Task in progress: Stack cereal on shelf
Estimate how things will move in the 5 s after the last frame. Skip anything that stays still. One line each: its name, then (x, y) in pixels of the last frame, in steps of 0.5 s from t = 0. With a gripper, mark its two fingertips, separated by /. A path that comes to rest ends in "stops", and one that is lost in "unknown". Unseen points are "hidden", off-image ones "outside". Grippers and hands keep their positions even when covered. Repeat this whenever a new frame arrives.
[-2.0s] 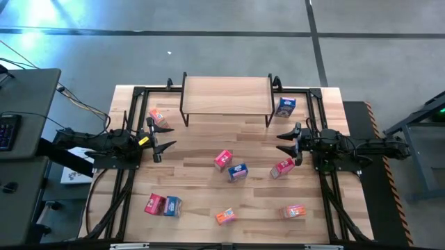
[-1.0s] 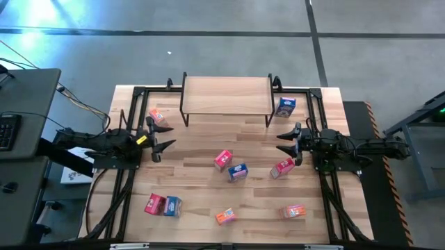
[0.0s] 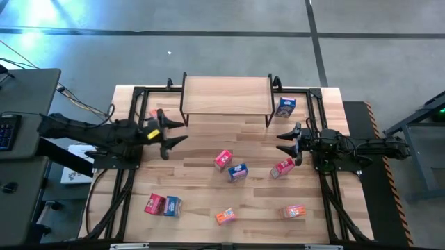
pink cereal box: (223, 160) (223, 160) (223, 160) (223, 160) (223, 160) (223, 160) (223, 160) (223, 160) (223, 161) (220, 157) (210, 138)
robot's left gripper: (187, 125)/(188, 136) (197, 126)/(202, 137) (206, 136)/(211, 146) (213, 145)/(217, 154) (217, 150)/(221, 160) (218, 151)/(224, 165) (220, 153)/(226, 167) (221, 151)/(226, 164) (222, 156)/(225, 163) (222, 154)/(224, 161) (212, 135)/(213, 143)

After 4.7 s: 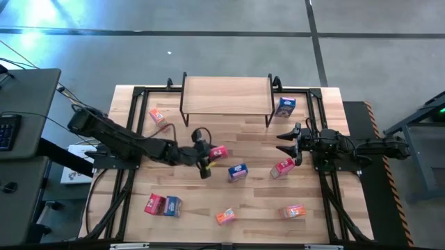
pink cereal box: (218, 153) (206, 127) (195, 102) (191, 87) (190, 74) (194, 71) (193, 74) (194, 75) stops
robot's left gripper: (218, 147)/(220, 155) (206, 122)/(208, 130) (194, 96)/(196, 105) (189, 81)/(191, 89) (189, 67)/(191, 75) (193, 64)/(194, 72) (194, 68)/(195, 74) (196, 69)/(196, 76) (196, 71)/(197, 76) (196, 69)/(197, 78) (190, 62)/(192, 72)

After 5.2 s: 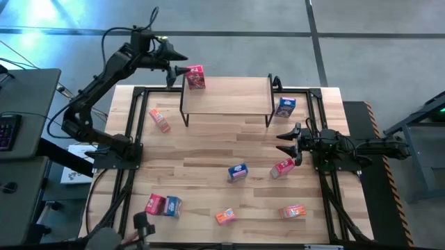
robot's left gripper: (188, 60)/(190, 70) (195, 73)/(195, 85) (206, 95)/(205, 108) (210, 120)/(208, 133) (209, 126)/(209, 140) (209, 137)/(210, 151) (212, 146)/(213, 160) (216, 149)/(218, 162) (216, 149)/(218, 162) (214, 143)/(216, 157) (211, 137)/(213, 150)
robot's right gripper: (276, 146)/(276, 137) (276, 146)/(276, 137) (276, 146)/(276, 137) (276, 146)/(276, 137) (276, 146)/(276, 137) (276, 146)/(276, 137) (276, 146)/(276, 137) (276, 150)/(276, 138) (276, 150)/(276, 138) (286, 143)/(283, 130) (279, 139)/(277, 125)

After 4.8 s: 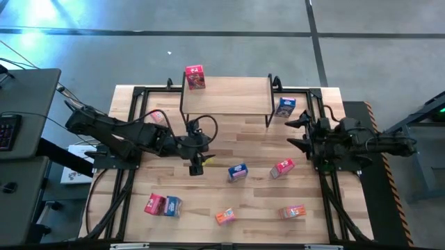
blue cereal box: (238, 173) (238, 173) (238, 173) (238, 173) (238, 173) (238, 173) (237, 172) (234, 169) (228, 147) (229, 115) (231, 87)
robot's left gripper: (213, 140)/(215, 154) (206, 134)/(209, 147) (205, 134)/(208, 148) (206, 134)/(208, 148) (206, 134)/(208, 148) (206, 134)/(208, 148) (206, 134)/(208, 148) (206, 134)/(208, 148) (204, 130)/(207, 143) (202, 114)/(207, 126) (201, 106)/(206, 118)
robot's right gripper: (286, 139)/(284, 124) (266, 150)/(263, 135) (252, 165)/(249, 150) (245, 173)/(242, 159) (242, 176)/(239, 162) (242, 176)/(239, 164) (241, 174)/(240, 166) (237, 171)/(235, 164) (231, 150)/(231, 142) (231, 115)/(232, 107) (236, 88)/(238, 80)

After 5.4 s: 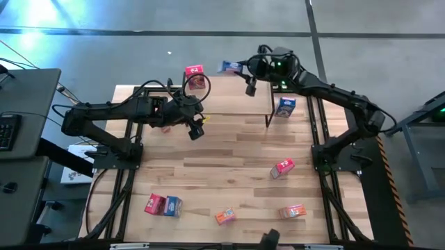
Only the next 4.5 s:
blue cereal box: (230, 68) (231, 74) (232, 80) (232, 85) (233, 85) (233, 83) stops
robot's right gripper: (234, 72)/(236, 64) (233, 80)/(234, 72) (235, 86)/(236, 78) (235, 86)/(236, 79) (236, 86)/(237, 79) (236, 87)/(237, 78) (235, 86)/(238, 74) (238, 79)/(241, 68) (244, 83)/(246, 71) (244, 98)/(246, 87)

